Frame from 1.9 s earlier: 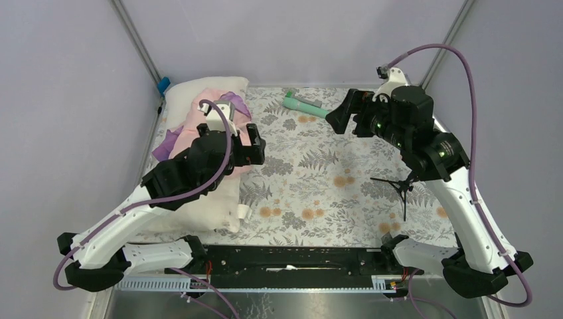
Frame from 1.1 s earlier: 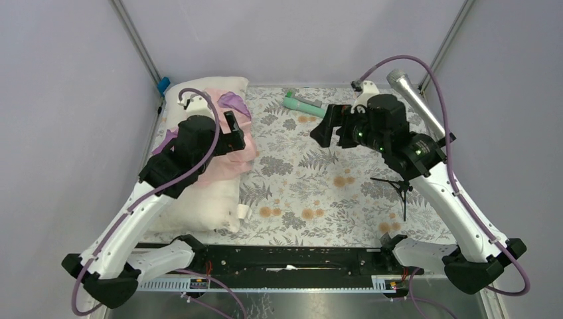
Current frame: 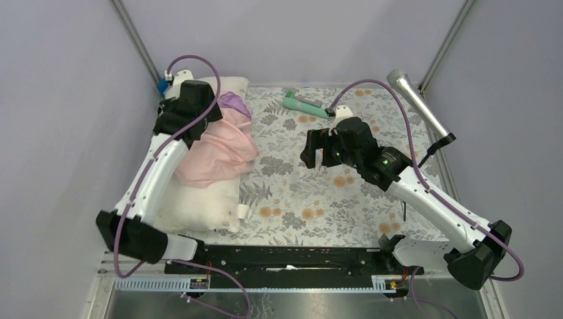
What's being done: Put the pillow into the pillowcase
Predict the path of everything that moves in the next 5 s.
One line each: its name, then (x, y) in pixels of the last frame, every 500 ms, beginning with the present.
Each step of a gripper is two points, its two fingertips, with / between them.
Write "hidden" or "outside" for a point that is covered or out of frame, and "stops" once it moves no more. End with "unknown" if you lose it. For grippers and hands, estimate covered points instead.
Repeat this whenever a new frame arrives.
pink and purple pillowcase: (211, 139) (244, 153) (264, 163) (268, 160) (282, 155) (326, 162) (324, 159) (317, 148) (288, 108) (283, 157) (285, 172)
robot's left gripper: (182, 122)/(210, 112) (254, 131)/(256, 131) (271, 133)/(272, 133) (268, 133)/(270, 133) (266, 121)/(277, 127) (271, 149)/(290, 157) (299, 178)/(320, 183) (287, 128)/(288, 128) (270, 35)/(271, 36) (225, 147)/(226, 147) (236, 155)/(236, 155)
robot's right gripper: (302, 156)/(326, 150) (306, 152)/(331, 147) (304, 149)/(329, 145) (289, 156)/(308, 149) (310, 120)/(310, 120) (332, 117)/(332, 117) (332, 118)/(332, 118) (343, 116)/(343, 116) (349, 81)/(349, 81) (287, 197)/(287, 197) (296, 183)/(317, 177)

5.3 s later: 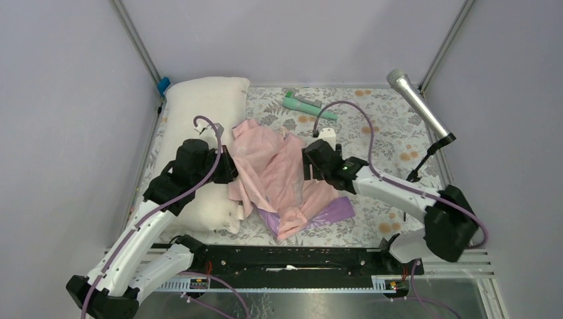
pink and purple pillowcase: (286, 182) (298, 189) (312, 196) (314, 202) (312, 200) (312, 197) (309, 171) (313, 154) (318, 172) (313, 207) (312, 207)
robot's left gripper: (242, 168)/(242, 168) (249, 182)/(250, 182) (295, 220)/(295, 221) (270, 166)/(290, 171) (274, 143)/(296, 142) (291, 155)/(303, 154) (275, 129)/(276, 129) (246, 80)/(247, 80) (265, 161)/(266, 161) (251, 190)/(274, 194) (202, 136)/(230, 129)
robot's right gripper: (309, 169)/(329, 167) (330, 168)/(330, 168) (325, 127)/(325, 127) (315, 128)/(334, 126) (289, 196)/(310, 190) (286, 222)/(303, 217) (326, 187)/(326, 187) (349, 138)/(349, 138) (357, 172)/(362, 171) (328, 182)/(352, 179) (304, 179)/(326, 176)

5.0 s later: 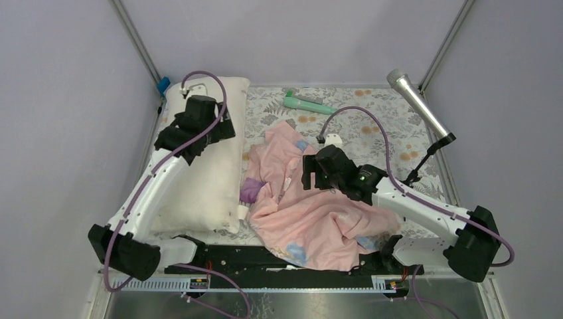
white pillow: (199, 159) (201, 152) (202, 145) (203, 138) (204, 131) (205, 125) (207, 119) (207, 112) (207, 104) (207, 101) (207, 97)
pink and purple pillowcase: (311, 207) (311, 207) (311, 207) (311, 207) (311, 207) (311, 207) (311, 207) (311, 207) (311, 207) (311, 207) (294, 208)
robot's left gripper: (200, 136)/(228, 129) (208, 135)/(209, 135) (193, 118)/(194, 117) (194, 109)/(195, 108) (215, 131)/(241, 121) (220, 162)/(247, 157) (233, 152)/(234, 152) (218, 122)/(220, 121) (215, 104)/(216, 103) (215, 100)/(215, 99) (213, 95)/(214, 94)
robot's right gripper: (303, 179)/(325, 176) (286, 178)/(307, 173) (260, 182)/(281, 172) (250, 173)/(251, 173) (258, 143)/(258, 143) (270, 133)/(270, 133) (268, 139)/(281, 138) (253, 175)/(267, 167) (240, 199)/(253, 186) (237, 195)/(242, 190) (199, 179)/(199, 179)

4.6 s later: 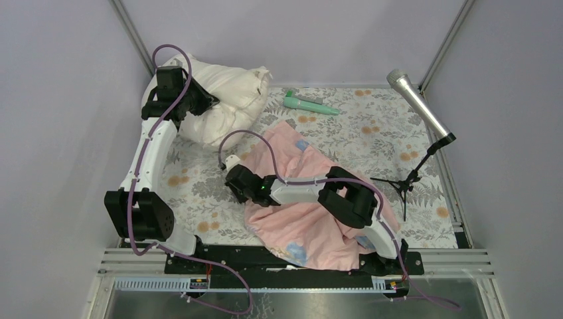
white pillow: (207, 100) (207, 96) (207, 100) (210, 111) (213, 120) (217, 134) (219, 140) (220, 141) stops
pink and purple pillowcase: (311, 207) (288, 209) (284, 210) (283, 211) (283, 211) (286, 214) (291, 219) stops
robot's left gripper: (215, 100)/(215, 99) (210, 92)/(211, 91) (212, 96)/(213, 96) (221, 118)/(222, 118) (224, 130)/(225, 129) (234, 165)/(235, 164) (238, 181)/(239, 180) (252, 156)/(273, 159) (278, 149)/(299, 164) (278, 150)/(279, 151) (269, 154)/(270, 155)
robot's right gripper: (236, 192)/(236, 192) (190, 179)/(194, 177) (226, 185)/(235, 181) (267, 169)/(276, 169) (275, 178)/(280, 178) (291, 185)/(291, 185) (307, 188)/(307, 188) (306, 192)/(306, 192) (310, 195)/(310, 195) (311, 193)/(311, 193) (313, 192)/(316, 192)

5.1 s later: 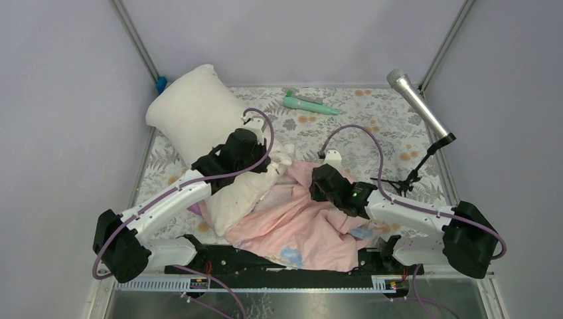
white pillow: (219, 146) (219, 146) (219, 146) (219, 146) (219, 146) (219, 146) (219, 145) (216, 135) stops
pink and purple pillowcase: (294, 220) (294, 221) (294, 222) (294, 222) (294, 221) (297, 218) (298, 217) (299, 212) stops
robot's left gripper: (268, 159)/(269, 159) (270, 161)/(271, 161) (270, 161)/(271, 161) (270, 161)/(271, 161) (270, 162)/(271, 162) (270, 165)/(271, 165) (279, 165)/(279, 165) (279, 140)/(279, 139) (259, 134)/(273, 131) (223, 174)/(245, 168) (235, 182)/(248, 178)
robot's right gripper: (310, 189)/(314, 188) (287, 181)/(290, 180) (292, 188)/(301, 186) (295, 194)/(303, 192) (301, 180)/(301, 180) (295, 158)/(295, 158) (280, 159)/(280, 159) (272, 153)/(272, 153) (272, 159)/(281, 157) (265, 187)/(279, 182) (266, 203)/(279, 199)

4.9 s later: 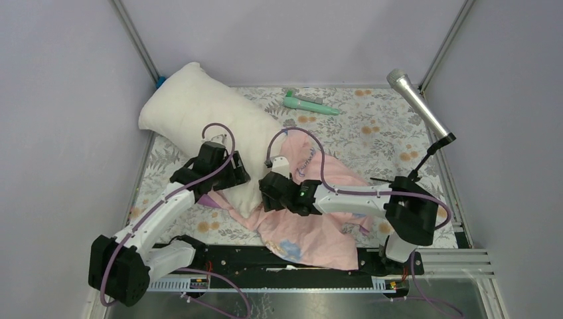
white pillow: (216, 133) (221, 127) (218, 125) (216, 126) (216, 128) (217, 129) (218, 133) (219, 136) (221, 138) (216, 151) (216, 150)
pink and purple pillowcase: (299, 208) (299, 208) (306, 205) (307, 202) (301, 201) (300, 201) (300, 203) (300, 205) (302, 205) (304, 195) (314, 187)
robot's left gripper: (232, 182)/(249, 178) (254, 164)/(255, 163) (264, 183)/(264, 183) (255, 181)/(257, 179) (230, 153)/(249, 144) (251, 126)/(275, 123) (263, 149)/(264, 149) (263, 155)/(264, 155) (267, 157)/(268, 157) (269, 159)/(270, 159) (263, 131)/(263, 130)
robot's right gripper: (265, 202)/(280, 197) (270, 204)/(270, 204) (259, 191)/(259, 191) (254, 200)/(254, 200) (258, 178)/(273, 172) (292, 138)/(309, 138) (285, 138)/(303, 137) (287, 142)/(304, 141) (294, 141)/(294, 141) (264, 123)/(264, 123) (242, 125)/(250, 122)

